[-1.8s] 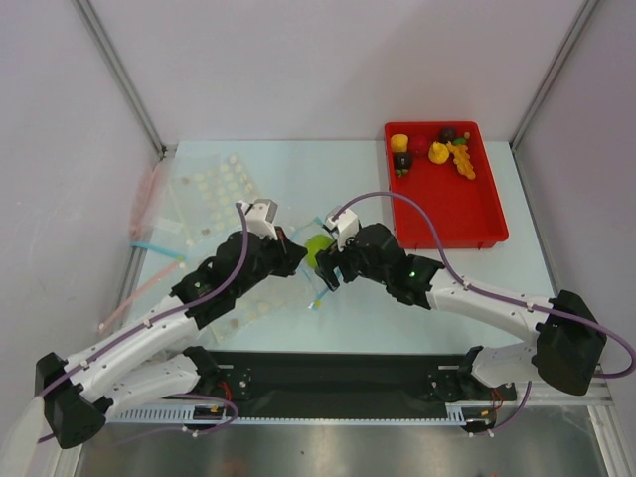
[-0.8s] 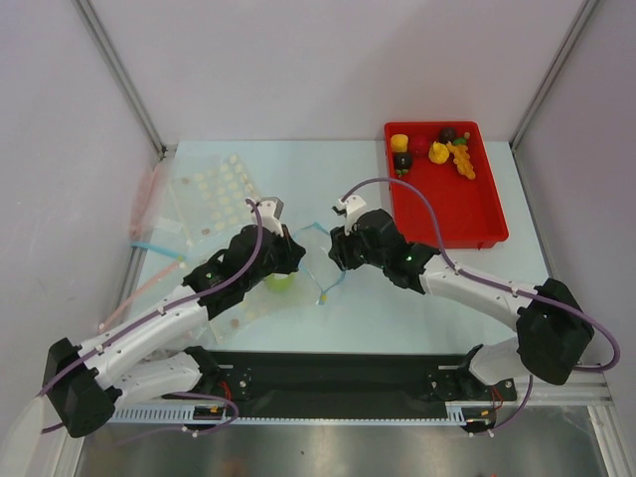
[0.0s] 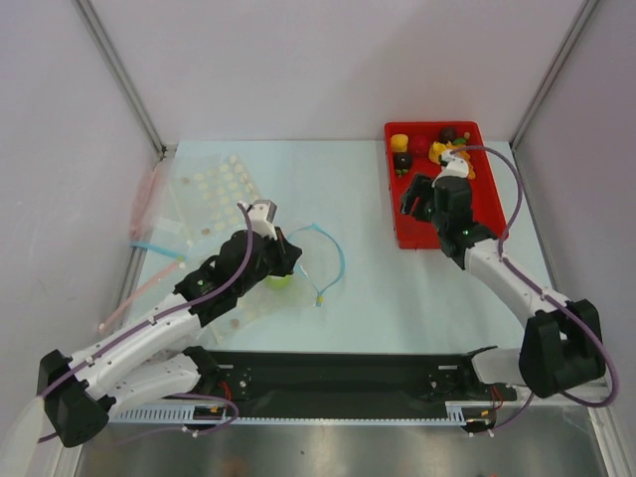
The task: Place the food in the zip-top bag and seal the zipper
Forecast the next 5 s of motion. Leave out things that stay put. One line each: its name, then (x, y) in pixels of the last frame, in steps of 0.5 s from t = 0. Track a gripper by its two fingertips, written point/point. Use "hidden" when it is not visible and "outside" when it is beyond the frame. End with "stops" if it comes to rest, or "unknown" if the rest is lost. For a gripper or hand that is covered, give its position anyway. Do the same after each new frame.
clear zip-top bag with blue zipper: (299, 265) (299, 265) (299, 265) (299, 265) (299, 265) (300, 266) (302, 268) (301, 266) (300, 263) (310, 269) (320, 272)
green apple: (279, 276) (279, 276) (279, 276) (279, 276) (279, 276) (280, 277) (282, 278) (283, 276) (283, 274) (293, 277) (313, 285)
yellow pear-like fruit: (438, 152) hidden hidden hidden hidden hidden (408, 176) (364, 209) (318, 244) (315, 247) (319, 249)
robot's left gripper: (300, 250)/(300, 250) (300, 249)/(300, 249) (301, 250)/(301, 250) (301, 251)/(301, 251) (301, 251)/(301, 251) (302, 251)/(302, 251) (304, 253)/(304, 253) (303, 253)/(303, 253) (298, 248)/(298, 248) (309, 253)/(309, 253) (320, 258)/(320, 258)
robot's right gripper: (401, 197)/(423, 202) (422, 150)/(447, 158) (426, 155)/(450, 159) (430, 144)/(451, 146) (437, 147)/(442, 147) (432, 160)/(436, 160) (412, 174)/(417, 175) (355, 223)/(360, 221) (327, 247)/(331, 243) (319, 252)/(322, 249) (322, 254)/(330, 249)

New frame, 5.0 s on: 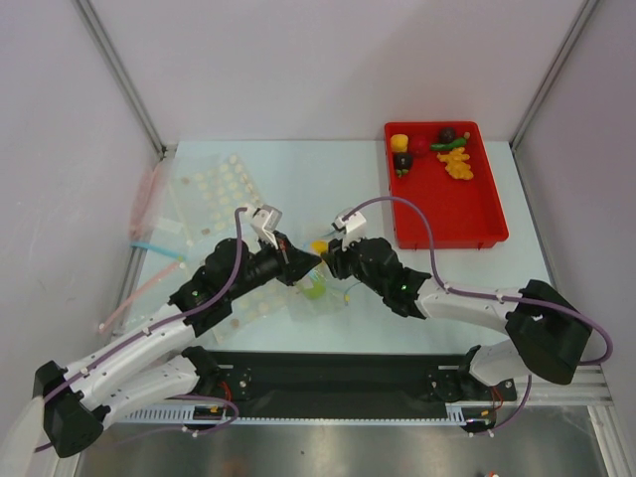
clear zip-top bag with blue zipper: (320, 272) (314, 270) (310, 269) (310, 270) (309, 270) (308, 270) (308, 270) (308, 271) (308, 272) (302, 269) (299, 269)
green apple: (313, 285) (302, 292) (296, 295) (294, 295) (293, 296) (292, 296) (292, 296) (292, 297) (291, 299) (289, 295) (286, 297)
yellow pear-like fruit: (319, 249) (306, 266) (299, 273) (299, 274) (298, 275) (297, 275) (297, 275) (297, 276) (297, 277) (291, 275) (286, 276)
dark mangosteen with green cap: (402, 163) (402, 163) (402, 163) (402, 163) (402, 163) (402, 163) (408, 165) (392, 171) (342, 207) (312, 241) (301, 263)
robot's left gripper: (320, 258)/(320, 258) (305, 254)/(305, 254) (298, 252)/(298, 252) (299, 253)/(299, 253) (300, 252)/(300, 252) (298, 252)/(298, 252) (297, 252)/(297, 252) (299, 253)/(299, 253) (301, 253)/(301, 253) (291, 247)/(291, 247) (289, 246)/(289, 246)
robot's right gripper: (322, 254)/(330, 249) (320, 244)/(341, 232) (403, 182)/(424, 186) (407, 148)/(431, 159) (407, 149)/(427, 165) (397, 157)/(412, 172) (403, 164)/(415, 177) (395, 162)/(409, 172) (331, 221)/(347, 215) (309, 246)/(327, 236) (295, 256)/(323, 237)

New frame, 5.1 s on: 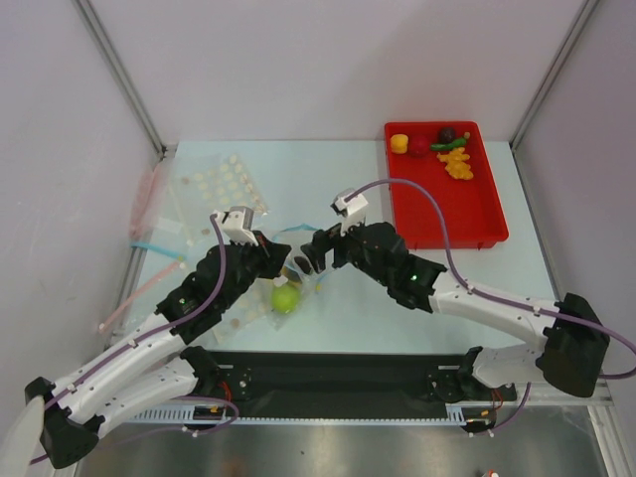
clear zip-top bag with blue zipper: (300, 269) (302, 269) (303, 269) (304, 269) (304, 269) (308, 272) (313, 276) (315, 279) (309, 277) (308, 276) (321, 278)
green apple: (285, 299) (286, 299) (288, 298) (289, 297) (288, 298) (292, 300) (295, 303) (299, 304) (295, 304) (292, 303) (315, 310)
yellow pear-like fruit: (286, 278) (286, 278) (285, 277) (285, 276) (285, 277) (288, 280) (293, 283) (295, 285) (294, 284) (295, 284) (310, 289)
dark mangosteen with green cap: (300, 267) (300, 267) (301, 267) (302, 267) (302, 267) (306, 270) (311, 275) (316, 277) (314, 274) (314, 274) (328, 278)
red pomegranate: (419, 146) (419, 146) (419, 146) (419, 146) (419, 146) (418, 151) (417, 157) (368, 206) (328, 244) (313, 255) (315, 258)
small round yellow fruit: (399, 143) (399, 143) (399, 143) (399, 143) (399, 143) (393, 146) (386, 151) stops
dark round plum: (447, 134) (447, 134) hidden hidden hidden hidden (411, 143) stops
green chili pepper: (449, 144) (449, 144) (449, 144) hidden hidden hidden hidden (429, 149) stops
tiny tan ball: (467, 135) (467, 135) hidden hidden hidden hidden (450, 134) stops
robot's left gripper: (288, 246)/(288, 246) (288, 246)/(288, 246) (291, 247)/(291, 247) (294, 248)/(294, 248) (293, 248)/(293, 248) (297, 252)/(297, 252) (304, 255)/(304, 255) (314, 261)/(314, 261) (305, 254)/(305, 254) (306, 256)/(306, 256) (314, 260)/(314, 260)
robot's right gripper: (303, 246)/(330, 230) (398, 182)/(422, 187) (420, 142)/(446, 157) (413, 134)/(436, 150) (418, 134)/(432, 154) (403, 147)/(411, 160) (411, 156)/(423, 165) (338, 214)/(353, 210) (321, 252)/(337, 244) (306, 267)/(322, 257) (310, 261)/(333, 248)

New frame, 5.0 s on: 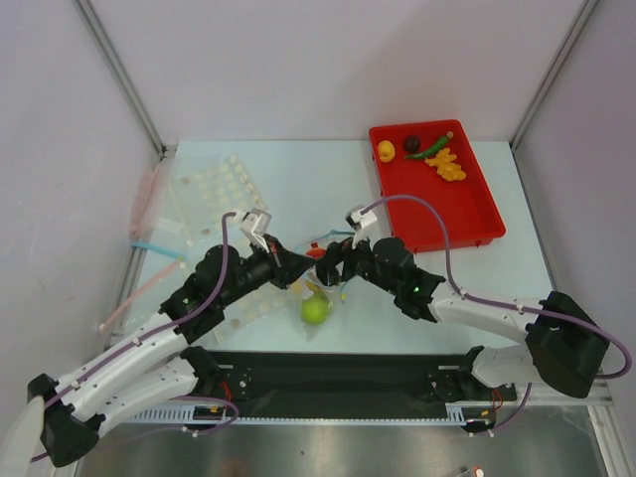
red pomegranate: (316, 257) (304, 263) stops
orange ginger root: (445, 165) (445, 165) (445, 165) (445, 165) (445, 165) (445, 165) (443, 159) (447, 164) (442, 163) (415, 154) (365, 199)
robot's right gripper: (309, 262)/(331, 249) (324, 246)/(345, 236) (387, 182)/(410, 189) (417, 156)/(435, 174) (450, 165)/(462, 189) (448, 164)/(458, 188) (450, 163)/(453, 175) (456, 171)/(458, 175) (461, 172)/(463, 176) (445, 159)/(448, 162) (384, 200)/(388, 198)

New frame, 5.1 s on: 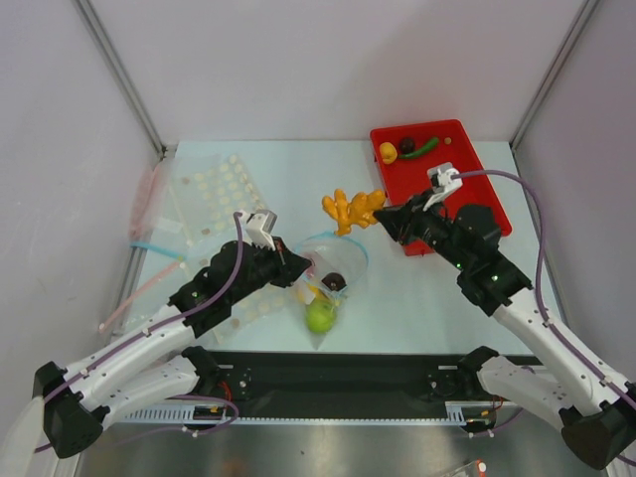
clear zip-top bag with blue zipper: (327, 280) (321, 279) (314, 284) (309, 287) (312, 285) stops
green apple: (320, 316) (315, 314) (305, 319) (300, 325) (302, 324) (304, 322) stops
yellow pear-like fruit: (311, 292) (307, 290) (298, 295) (286, 301) (286, 300) stops
dark mangosteen with green cap: (334, 282) (330, 280) (322, 283) (316, 285) stops
orange ginger root: (354, 211) (334, 255) (316, 271) (307, 291) (310, 285) (311, 282) stops
red plastic tray: (439, 188) (439, 188) (439, 188) (439, 188) (439, 188) (439, 188) (439, 188) (439, 188) (437, 188) (417, 199) (417, 198)
tiny tan ball: (447, 140) (447, 140) (447, 140) (447, 140) (447, 140) (447, 140) (447, 140) (447, 140) (447, 141) (445, 156) (445, 156)
robot's right gripper: (376, 211)/(380, 210) (355, 250)/(359, 247) (319, 268)/(323, 266) (304, 286)/(320, 275) (334, 252)/(354, 243) (372, 231)/(394, 231) (381, 221)/(404, 224) (391, 227)/(416, 228) (388, 237)/(402, 237) (364, 236)/(379, 233) (357, 241)/(379, 238)

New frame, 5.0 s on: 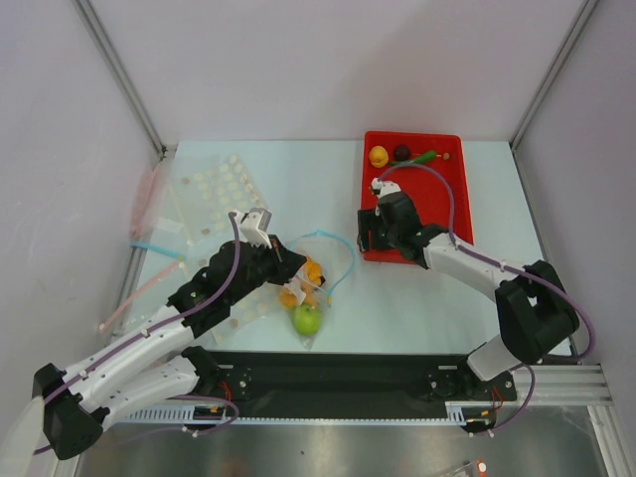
clear zip-top bag with blue zipper: (313, 282) (313, 282) (313, 282) (313, 282) (313, 282) (313, 282) (313, 282) (313, 282) (313, 282) (312, 282) (318, 270)
green apple: (307, 320) (307, 320) (307, 320) (307, 320) (307, 320) (307, 320) (307, 320) (307, 320) (307, 320) (307, 320) (321, 306)
yellow pear-like fruit: (290, 297) (290, 297) (290, 297) (290, 297) (290, 297) (290, 297) (290, 297) (290, 297) (290, 297) (290, 297) (300, 287)
dark mangosteen with green cap: (316, 280) (316, 280) (316, 280) (316, 280) (316, 280) (316, 280) (316, 280) (316, 280) (316, 280) (316, 280) (326, 267)
orange ginger root: (312, 280) (312, 280) (312, 280) (312, 280) (312, 280) (312, 280) (312, 280) (312, 280) (312, 280) (312, 280) (318, 267)
red plastic tray: (416, 199) (424, 193) (430, 192) (444, 195) (430, 197) stops
small round yellow fruit: (378, 156) (381, 153) (384, 153) (409, 150) (414, 154) stops
dark round plum: (401, 152) (402, 148) (404, 149) (430, 152) (437, 155) stops
green chili pepper: (415, 159) (417, 154) (418, 156) (441, 161) (440, 168) stops
tiny tan ball: (445, 156) (446, 149) (447, 152) (463, 157) stops
robot's right gripper: (359, 240)/(380, 237) (370, 240)/(375, 240) (383, 238)/(388, 237) (396, 234)/(401, 234) (359, 242)/(378, 239) (367, 233)/(387, 231) (376, 229)/(399, 227) (382, 226)/(411, 226) (354, 242)/(375, 237) (340, 250)/(352, 247) (341, 244)/(341, 244)

